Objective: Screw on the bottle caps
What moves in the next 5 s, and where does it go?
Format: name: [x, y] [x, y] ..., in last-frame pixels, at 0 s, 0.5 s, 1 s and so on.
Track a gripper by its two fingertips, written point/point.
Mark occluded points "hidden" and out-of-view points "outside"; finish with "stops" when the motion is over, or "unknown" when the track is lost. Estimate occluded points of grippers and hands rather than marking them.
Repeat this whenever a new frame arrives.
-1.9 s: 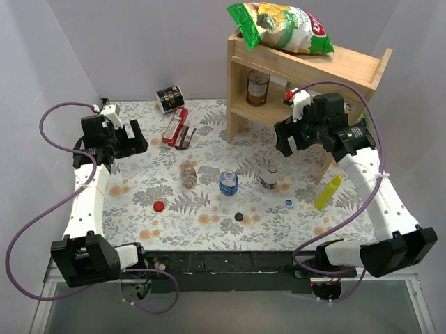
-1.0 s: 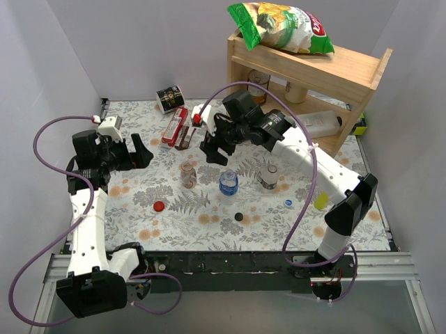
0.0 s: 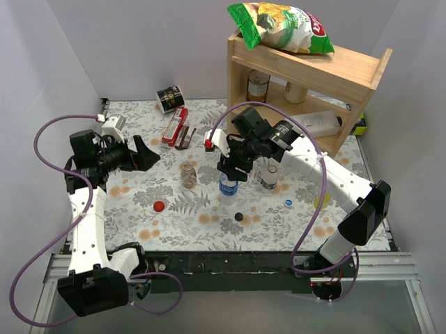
blue-label water bottle: [229, 186] [229, 186] [219, 184] [213, 179] [213, 175] [213, 173] [209, 165] [205, 155] [197, 151] [192, 148] [193, 151]
robot's left gripper: [139, 154]/[159, 156] [143, 154]/[161, 155] [185, 164]/[198, 182] [210, 175]/[216, 198] [216, 175]/[221, 194] [218, 186]/[219, 190] [213, 179]/[215, 185] [208, 170]/[211, 176] [200, 166]/[203, 172] [195, 163]/[198, 168] [195, 163]/[198, 168]
robot's right gripper: [229, 179]/[231, 162] [229, 182]/[230, 169] [224, 174]/[224, 167] [220, 161]/[220, 154] [222, 160]/[223, 153] [231, 160]/[234, 143] [290, 198]/[294, 185] [295, 209]/[297, 194] [289, 209]/[292, 194] [287, 206]/[290, 195] [288, 206]/[290, 198]

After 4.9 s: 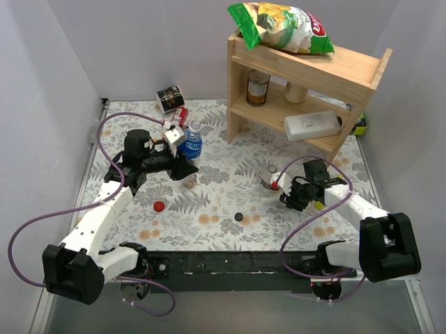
blue-label water bottle: [192, 148] [202, 169] [209, 186] [212, 193] stops
blue and white bottle cap: hidden hidden [237, 180] [237, 179] [234, 180] [231, 182] [229, 182] [227, 181] [226, 180] hidden [229, 185]
robot's left gripper: [195, 163]/[198, 168] [207, 187]/[209, 193] [214, 200]/[214, 207] [213, 201]/[213, 208] [211, 202]/[212, 209] [211, 201]/[212, 208] [211, 198]/[212, 205] [205, 192]/[208, 199] [211, 198]/[213, 205] stops
robot's right gripper: [287, 206]/[289, 197] [288, 181]/[291, 173] [239, 181]/[238, 172] [235, 185]/[234, 175] [233, 182]/[232, 172] [229, 188]/[226, 178] [227, 186]/[225, 177] [220, 175]/[222, 168] [226, 175]/[227, 149] [240, 192]/[230, 166] [237, 196]/[226, 179]

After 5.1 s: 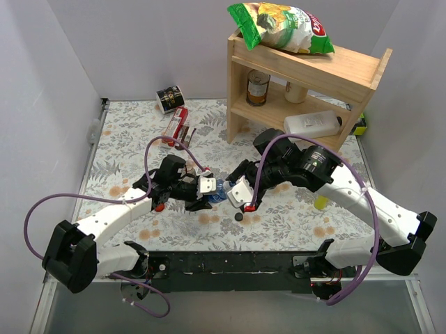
blue-label water bottle: [213, 193] [213, 192] [213, 186] [212, 184] [215, 191] [215, 191] [215, 193] [215, 185] [218, 181] [220, 187] [219, 187]
blue and white bottle cap: [229, 185] hidden hidden [229, 170] [233, 182] hidden hidden [231, 170] [236, 166] [239, 178] [238, 179]
robot's left gripper: [212, 200]/[213, 207] [212, 200]/[212, 207] [209, 191]/[211, 198] [209, 191]/[212, 198] [212, 199]/[212, 207] [212, 200]/[212, 207] [212, 202]/[212, 209] [207, 192]/[210, 198] [214, 193]/[216, 200] [215, 196]/[215, 204] [215, 196]/[215, 203]
robot's right gripper: [236, 196]/[226, 180] [232, 191]/[227, 184] [227, 176]/[225, 168] [220, 159]/[222, 151] [244, 188]/[238, 172] [238, 191]/[229, 176] [235, 189]/[231, 183] [230, 171]/[230, 167] [242, 158]/[242, 147] [247, 184]/[240, 164] [242, 184]/[234, 171]

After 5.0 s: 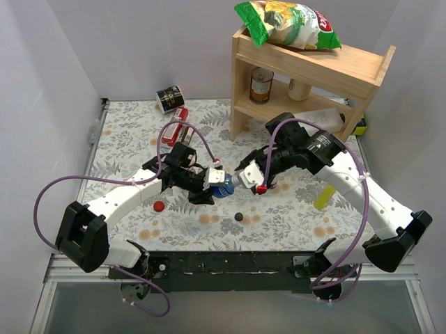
blue-label water bottle: [220, 187] [218, 185] [217, 180] [219, 185] [218, 186] [218, 185] [218, 176] [219, 178] stops
blue and white bottle cap: [238, 179] [236, 173] [236, 166] [238, 178] [237, 180] [236, 179] [236, 162] [238, 166] [239, 172] stops
robot's left gripper: [215, 196]/[215, 203] [214, 194]/[214, 201] [210, 189]/[212, 196] [213, 193]/[212, 200] [212, 194]/[212, 202] [214, 194]/[213, 202] [212, 185]/[214, 192] [213, 183]/[215, 190] [215, 190]/[215, 197] stops
robot's right gripper: [243, 184]/[235, 170] [237, 179]/[233, 171] [230, 164]/[232, 156] [250, 192]/[242, 171] [241, 184]/[235, 171] [240, 185]/[235, 176] [237, 163]/[236, 159] [244, 160]/[242, 143] [247, 180]/[239, 161] [242, 181]/[234, 167] [239, 179]/[234, 171]

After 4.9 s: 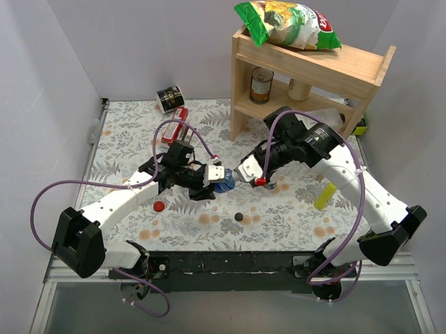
blue-label water bottle: [220, 182] [218, 178] [220, 176] [221, 176] [222, 174] [220, 163] [220, 162] [221, 155] [229, 145] [233, 141] [235, 144]
blue and white bottle cap: [237, 175] [233, 164] [236, 160] [236, 158] [234, 155] [230, 141] [229, 140] [230, 134] [235, 128] stops
robot's left gripper: [216, 190]/[216, 198] [211, 190]/[212, 197] [219, 186]/[221, 193] [221, 186]/[222, 193] [221, 186]/[223, 192] [220, 177]/[222, 183] [221, 177]/[223, 183] [216, 167]/[225, 186] [204, 143]/[220, 162] [177, 134]/[197, 148] [171, 143]/[192, 152]
robot's right gripper: [239, 179]/[234, 171] [231, 165]/[232, 161] [237, 172]/[239, 151] [230, 165]/[233, 153] [230, 157]/[231, 150] [230, 144]/[234, 137] [228, 143]/[232, 135] [228, 138]/[231, 133] [237, 123]/[239, 117] [237, 131]/[240, 125] [236, 134]/[239, 129]

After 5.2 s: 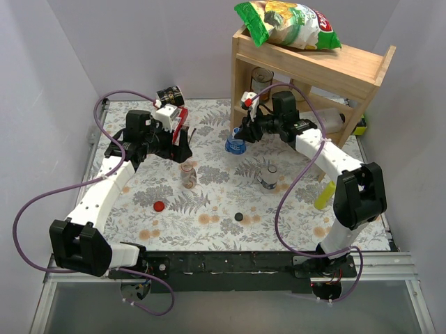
clear bottle with black label: [268, 177] [268, 177] [268, 177] [268, 177] [268, 177] [268, 178] [265, 180] [252, 175] [247, 172] [240, 168] [234, 163]
robot's left gripper: [172, 145]/[192, 153] [171, 144]/[192, 152] [172, 145]/[192, 153] [172, 148]/[192, 156] [175, 147]/[194, 157] [175, 147]/[193, 157] [193, 153]/[207, 168] [235, 168]/[244, 188] [248, 173]/[254, 191] [250, 177]/[254, 191] [249, 178]/[252, 190]
robot's right gripper: [236, 135]/[238, 129] [234, 142]/[241, 128] [233, 143]/[242, 127] [247, 136]/[258, 121] [264, 169]/[272, 156] [267, 171]/[273, 162] [267, 171]/[269, 167] [259, 159]/[262, 155] [257, 157]/[260, 153] [256, 152]/[258, 148] [255, 153]/[258, 149]

